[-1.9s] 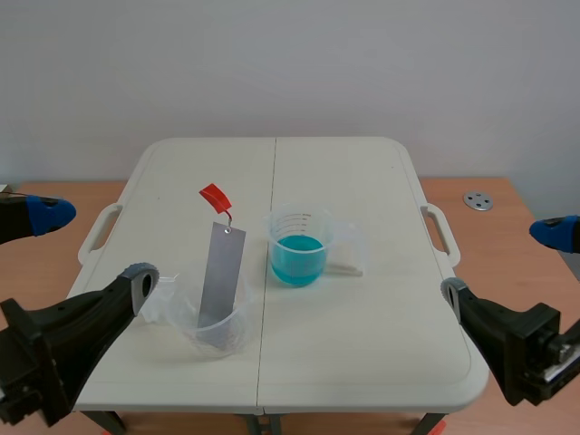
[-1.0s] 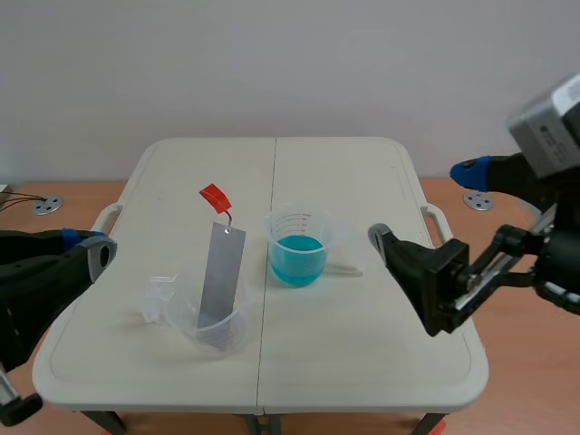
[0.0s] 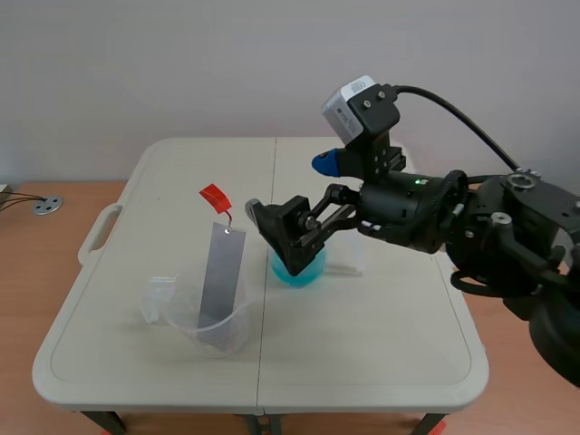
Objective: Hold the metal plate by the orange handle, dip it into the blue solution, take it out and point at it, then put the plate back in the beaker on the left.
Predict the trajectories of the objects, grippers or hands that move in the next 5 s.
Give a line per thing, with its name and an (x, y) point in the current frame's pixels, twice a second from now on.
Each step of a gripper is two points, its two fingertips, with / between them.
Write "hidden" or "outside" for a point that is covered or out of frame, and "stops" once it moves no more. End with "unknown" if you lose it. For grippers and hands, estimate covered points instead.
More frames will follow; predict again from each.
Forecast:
metal plate with orange handle: (220, 276) (220, 276) (220, 276) (219, 277) (217, 279) (213, 280) (206, 282) (197, 277) (182, 248) (191, 211) (237, 160)
robot's right gripper: (260, 206)/(320, 168) (216, 213)/(272, 175) (172, 229)/(231, 191) (159, 236)/(221, 200) (179, 223)/(212, 206) (186, 210)/(201, 203) (182, 228)/(183, 227) (165, 223)/(165, 222) (123, 195)/(124, 194) (132, 122)/(132, 121) (206, 56)/(206, 56)

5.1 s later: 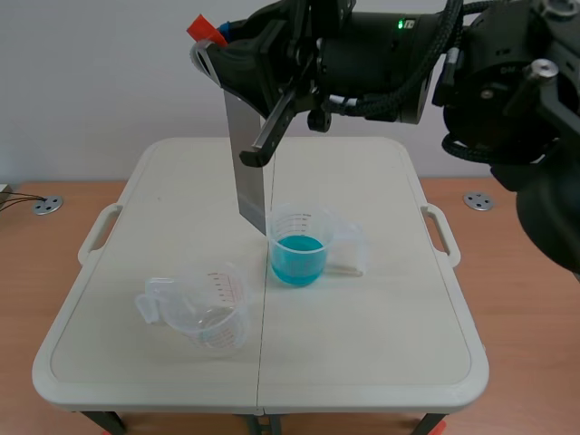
metal plate with orange handle: (246, 150) (282, 129) (303, 137) (297, 149) (302, 144) (302, 144) (298, 146) (298, 147) (303, 153) (306, 168) (307, 185)
robot's left gripper: outside (41, 278)/(41, 278) (162, 226)/(162, 226) (231, 209)/(231, 209) (239, 214)/(239, 214) (239, 214)/(239, 214) (132, 170)/(132, 170) outside outside outside outside
robot's right gripper: (210, 51)/(210, 51) (255, 23)/(256, 23) (284, 49)/(284, 48) (280, 59)/(281, 58) (280, 59)/(281, 58) (280, 59)/(281, 58) (280, 59)/(281, 58) (280, 59)/(281, 58) (287, 65)/(287, 65) (289, 84)/(289, 84) (290, 112)/(290, 111)

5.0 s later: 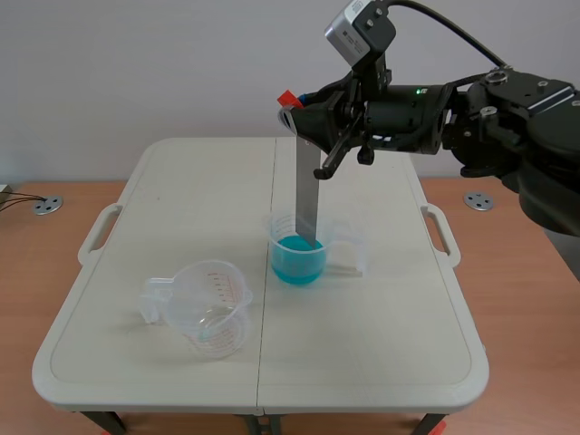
metal plate with orange handle: (307, 185) (309, 207) (309, 217) (308, 218) (308, 218) (310, 209) (311, 188) (306, 167) (307, 151) (308, 135) (309, 122)
robot's left gripper: outside outside outside outside outside outside outside outside outside outside (140, 221)/(140, 221)
robot's right gripper: (290, 112)/(290, 111) (290, 151)/(290, 150) (297, 168)/(297, 168) (296, 168)/(297, 168) (296, 167)/(296, 166) (294, 156)/(295, 156) (302, 117)/(302, 117) (300, 92)/(300, 92) (293, 66)/(294, 65) (290, 34)/(290, 33) (289, 28)/(290, 27)

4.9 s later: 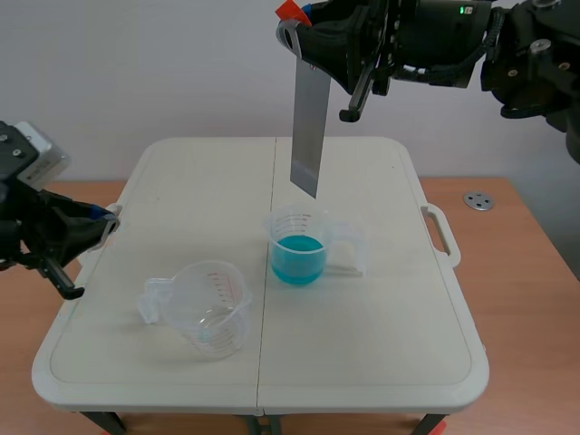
metal plate with orange handle: (309, 121) (308, 122) (309, 127) (308, 127) (309, 127) (307, 119) (280, 116) (238, 121) (203, 124) (184, 149) (169, 180)
robot's left gripper: (115, 225)/(115, 225) (206, 188)/(206, 188) (235, 192)/(235, 192) (235, 203)/(235, 203) (227, 193)/(227, 193) (2, 205)/(2, 205) outside outside outside stops
robot's right gripper: (289, 28)/(290, 27) (290, 30)/(290, 30) (291, 35)/(291, 34) (291, 35)/(291, 35) (291, 35)/(291, 35) (291, 36)/(291, 35) (236, 10)/(237, 9) (189, 26)/(190, 26) (162, 16)/(162, 15) (137, 47)/(137, 47) (115, 78)/(115, 77)

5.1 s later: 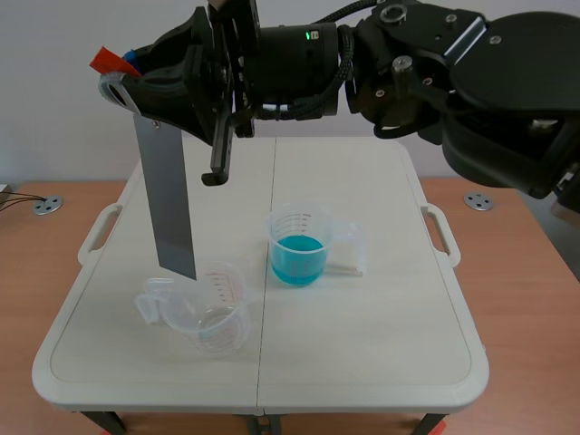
metal plate with orange handle: (166, 186) (174, 219) (184, 239) (193, 260) (197, 275) (201, 279) (208, 281) (212, 283) (228, 274) stops
robot's right gripper: (116, 81)/(116, 80) (124, 125)/(124, 125) (131, 153)/(132, 152) (140, 188)/(140, 187) (165, 215)/(165, 214) (170, 223)/(170, 223) (172, 226)/(173, 226) (175, 232)/(175, 231) (163, 235)/(187, 180) (181, 159)/(221, 96) (280, 190)/(320, 123)

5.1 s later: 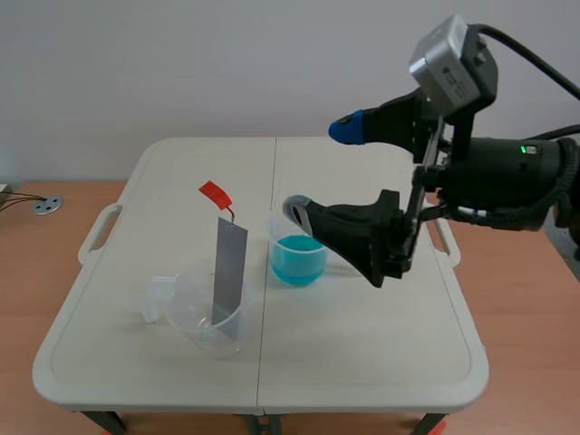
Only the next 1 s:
robot's left gripper: outside outside (17, 270)/(99, 325)
robot's right gripper: (301, 200)/(343, 135) (371, 238)/(422, 178) (391, 270)/(454, 222)

